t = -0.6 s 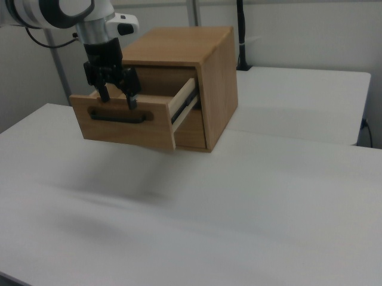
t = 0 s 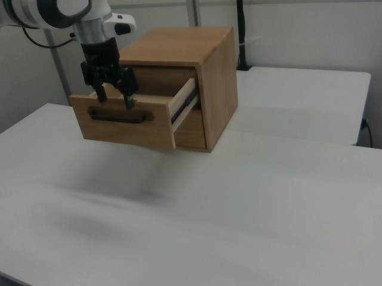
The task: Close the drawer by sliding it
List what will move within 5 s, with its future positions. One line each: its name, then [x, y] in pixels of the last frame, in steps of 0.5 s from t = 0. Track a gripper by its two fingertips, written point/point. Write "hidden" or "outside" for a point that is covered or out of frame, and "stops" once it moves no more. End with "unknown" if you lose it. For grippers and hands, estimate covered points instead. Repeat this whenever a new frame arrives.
wooden drawer with black handle: [135, 114] [135, 114] [135, 114] [136, 113] [139, 110] [145, 104] [150, 98] [154, 92] [158, 88] stops
gripper: [131, 107]/[106, 101] [134, 108]/[106, 104] [123, 121]/[94, 121] [110, 131]/[108, 131] [118, 122]/[118, 122] [130, 114]/[130, 114] [140, 102]/[140, 102] [152, 95]/[152, 95] [159, 91]/[159, 91] [161, 97]/[161, 96] [131, 105]/[131, 105]

